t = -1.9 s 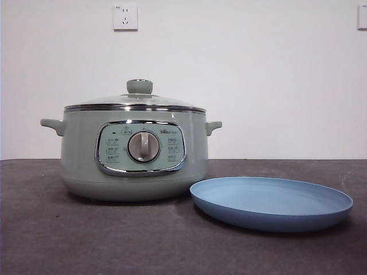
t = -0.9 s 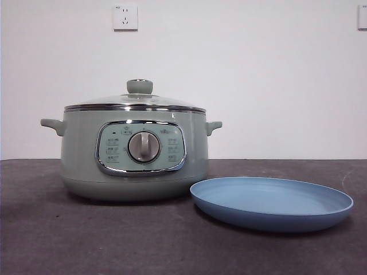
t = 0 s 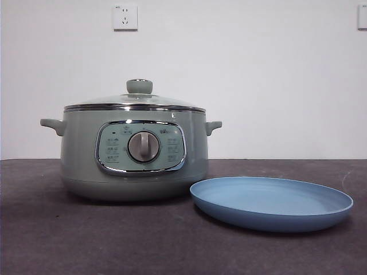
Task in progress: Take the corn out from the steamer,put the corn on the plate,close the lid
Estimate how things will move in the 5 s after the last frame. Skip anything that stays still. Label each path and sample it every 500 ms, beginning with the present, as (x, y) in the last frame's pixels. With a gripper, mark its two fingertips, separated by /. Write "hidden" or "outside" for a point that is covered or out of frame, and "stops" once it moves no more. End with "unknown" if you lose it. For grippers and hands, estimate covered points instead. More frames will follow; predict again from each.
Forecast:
glass lid with knob: (135, 99) (135, 99) (135, 99) (135, 99) (135, 99) (135, 99) (135, 99) (132, 90) (103, 35) hidden hidden
left gripper: outside outside outside (104, 35)/(138, 22) (122, 82)/(159, 73) (127, 93)/(159, 91) (130, 94)/(155, 93) (127, 79)/(150, 78) outside outside outside
right gripper: outside outside outside outside outside outside outside outside (270, 0)/(307, 13) (219, 9)/(260, 33) (141, 56)/(187, 79)

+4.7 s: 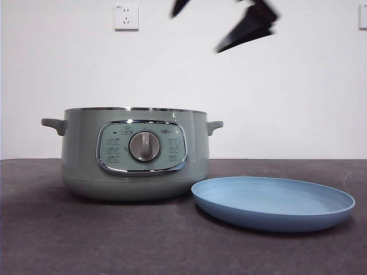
glass lid with knob: hidden hidden hidden hidden hidden hidden hidden hidden hidden (100, 11) (124, 45)
yellow corn cob: hidden hidden hidden (146, 113) hidden (313, 77) (289, 153) (282, 191) (283, 193) (281, 192) (280, 192)
right gripper: (172, 17)/(217, 52) (115, 90)/(162, 102) (123, 126)/(153, 131) (128, 116)/(150, 117) outside (279, 85)/(314, 77) (259, 154)/(291, 150) (253, 190)/(283, 187) (244, 180)/(292, 186) (264, 63)/(321, 88) outside

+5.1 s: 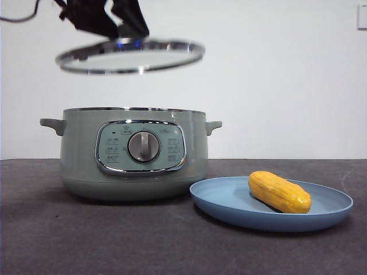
glass lid with knob: (131, 54) (132, 84) (135, 97) stops
left gripper: (122, 38)/(147, 36) (127, 72)/(151, 71) (130, 89)/(153, 88) (131, 93)/(154, 92) (129, 89)/(155, 87) (124, 79)/(158, 74) outside outside outside outside outside

